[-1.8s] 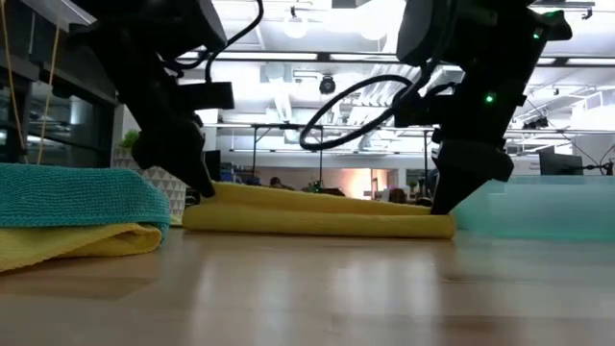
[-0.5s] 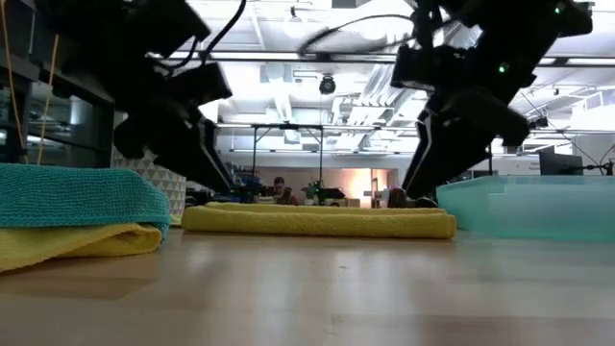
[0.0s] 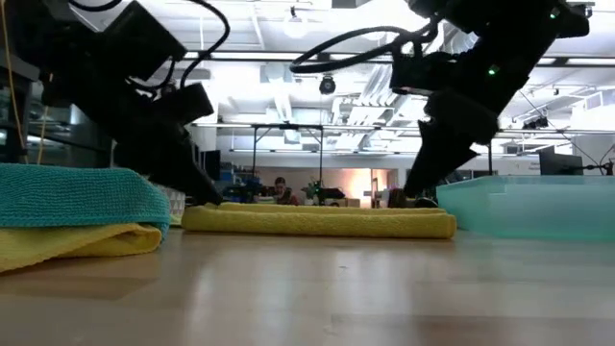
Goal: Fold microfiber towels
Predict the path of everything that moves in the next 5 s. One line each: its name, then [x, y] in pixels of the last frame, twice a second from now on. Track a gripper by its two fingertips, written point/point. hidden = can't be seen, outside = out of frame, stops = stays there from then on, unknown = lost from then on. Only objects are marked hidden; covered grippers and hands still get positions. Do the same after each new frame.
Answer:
yellow microfiber towel: [318, 221] [318, 222] [310, 224] [301, 225] [293, 227] [308, 226] [322, 224] [331, 215] [340, 205] [336, 203] [312, 210]
teal microfiber towel: [82, 199] [82, 199] [71, 198] [61, 196] [51, 195] [51, 195] [52, 195] [55, 197] [58, 199] stops
yellow microfiber towel: [71, 243] [71, 243] [62, 242] [54, 241] [45, 240] [45, 240] [45, 241] [47, 242] stops
robot's left gripper: [220, 183]/[218, 183] [223, 202]/[223, 202] [188, 222]/[188, 222] [180, 211]/[180, 211] [180, 210]/[180, 210] [180, 210]/[180, 210] [215, 194]/[215, 194] [223, 190]/[223, 190] [238, 223]/[238, 223] stops
robot's right gripper: [403, 194]/[407, 190] [389, 186]/[396, 184] [404, 188]/[412, 190] [448, 199]/[469, 205] [416, 224]/[444, 237] [403, 229]/[425, 239] [449, 223]/[450, 223] [499, 187]/[499, 188] [432, 151]/[432, 151] [363, 129]/[363, 129] [312, 166]/[312, 166]

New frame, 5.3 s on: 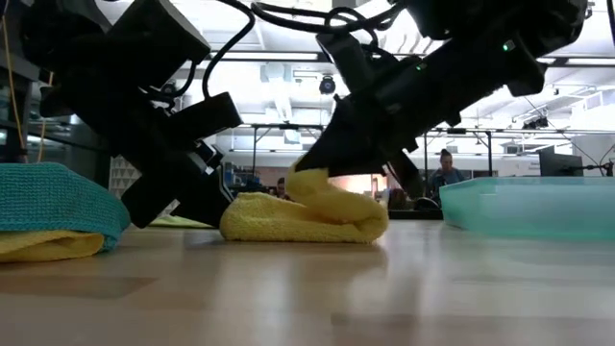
yellow microfiber towel: [306, 211] [301, 209] [307, 215] [307, 215] [307, 221] [290, 217] [290, 218] [289, 218] [289, 218] [355, 195] [429, 181]
robot's left gripper: [240, 222]/[240, 222] [241, 222]/[241, 222] [228, 211]/[228, 211] [260, 124]/[260, 124] [286, 196]/[286, 196] [267, 180]/[267, 180] [214, 156]/[214, 156] [201, 210]/[201, 210] [217, 216]/[217, 216] [217, 183]/[217, 183] [217, 162]/[217, 162]
robot's right gripper: [297, 173]/[297, 173] [277, 160]/[283, 169] [281, 119]/[296, 140] [339, 196]/[350, 198] [345, 213]/[346, 212] [354, 214]/[355, 214] [385, 187]/[394, 193] [337, 198]/[371, 224] [328, 218]/[366, 244] [364, 205]/[366, 206] [454, 150]/[454, 150]

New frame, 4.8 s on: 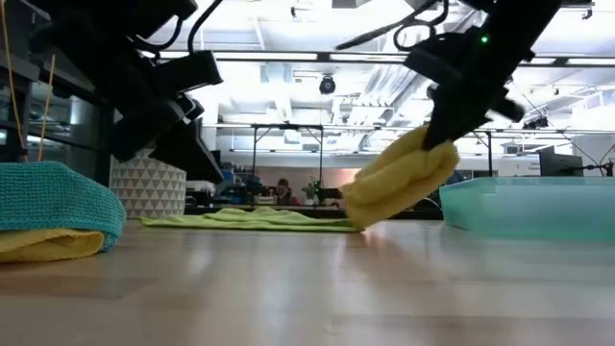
yellow microfiber towel: [400, 179] [457, 177] [493, 170] [522, 176] [534, 190] [545, 203] [548, 212] stops
robot's left gripper: [217, 162]/[217, 162] [217, 162]/[217, 162] [217, 162]/[217, 162] [217, 161]/[217, 161] [217, 161]/[217, 161] [218, 161]/[218, 161] [218, 161]/[218, 161] [217, 161]/[217, 161] [207, 101]/[207, 101] outside [158, 12]/[158, 12]
robot's right gripper: [427, 150]/[427, 150] [476, 156]/[477, 156] [526, 151]/[526, 151] [553, 153]/[553, 153] [573, 192]/[573, 192] [568, 190]/[571, 189] [534, 165]/[549, 157] [533, 182]/[534, 181] [435, 117]/[435, 117] [336, 58]/[336, 58] [313, 69]/[313, 69]

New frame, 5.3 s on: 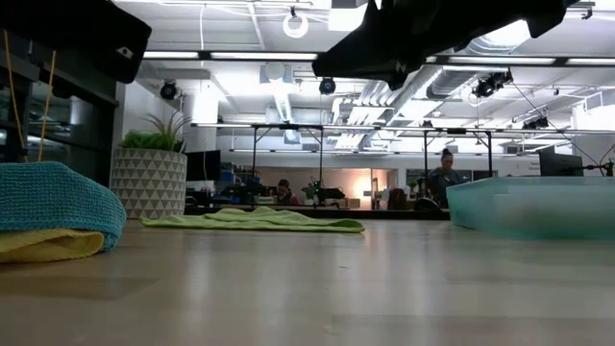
teal microfiber towel: [59, 199] [59, 199] [59, 199] [59, 198] [61, 197] [60, 199] [60, 199] [60, 193] [158, 165] [257, 136] [249, 144]
yellow microfiber towel: [49, 245] [49, 245] [49, 245] [49, 244] [50, 243] [50, 245] [50, 245] [49, 241] [76, 246] [103, 250] [114, 252]
robot's left gripper: [146, 2]/[146, 2] outside outside outside outside outside outside outside outside outside outside
robot's right gripper: [313, 69]/[313, 69] [313, 69]/[313, 69] [315, 75]/[315, 75] [317, 78]/[317, 78] [317, 78]/[317, 78] [318, 82]/[318, 82] [318, 82]/[318, 82] [319, 85]/[319, 85] [342, 90]/[342, 90] [354, 97]/[354, 97] [355, 97]/[355, 97]

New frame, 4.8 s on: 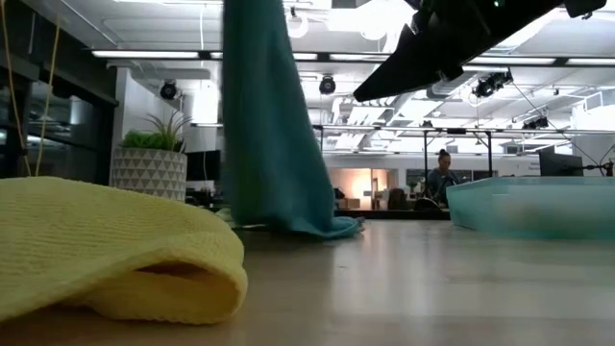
teal microfiber towel: [275, 136] [209, 157] [211, 160] [213, 167] [262, 169] [327, 118] [390, 160] [386, 180] [382, 200] [379, 216] [379, 216]
robot's left gripper: outside outside outside [237, 18]/[237, 18] [325, 19]/[325, 19] outside [388, 26]/[388, 26] [368, 72]/[372, 72] [286, 31]/[286, 16] [13, 7]/outside outside
robot's right gripper: [354, 98]/[354, 98] [357, 100]/[357, 100] [357, 100]/[357, 100] [357, 102]/[357, 102] [358, 105]/[358, 105] [366, 113]/[366, 113] stops

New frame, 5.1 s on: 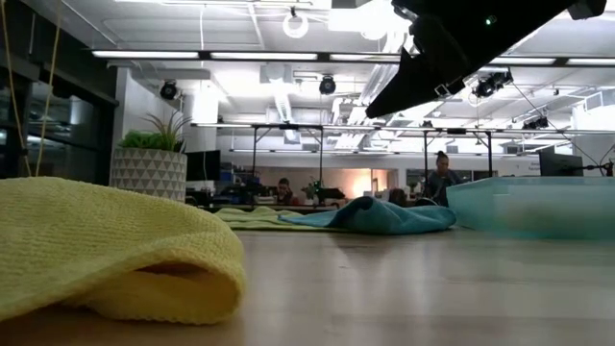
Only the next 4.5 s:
yellow microfiber towel: [113, 252] [112, 250] [112, 250] [128, 192] [159, 170] [246, 208] [230, 228] stops
robot's left gripper: outside outside outside outside [285, 39]/[285, 39] [364, 73]/[363, 73] [376, 97]/[372, 100] outside [246, 91]/[229, 77] [230, 206]/[226, 197]
robot's right gripper: [366, 115]/[366, 115] [367, 116]/[367, 116] [367, 116]/[367, 116] [365, 115]/[365, 115] [367, 118]/[367, 118] [401, 150]/[401, 150] [430, 127]/[430, 127] [424, 121]/[424, 121] [416, 115]/[416, 115] [411, 114]/[411, 114]

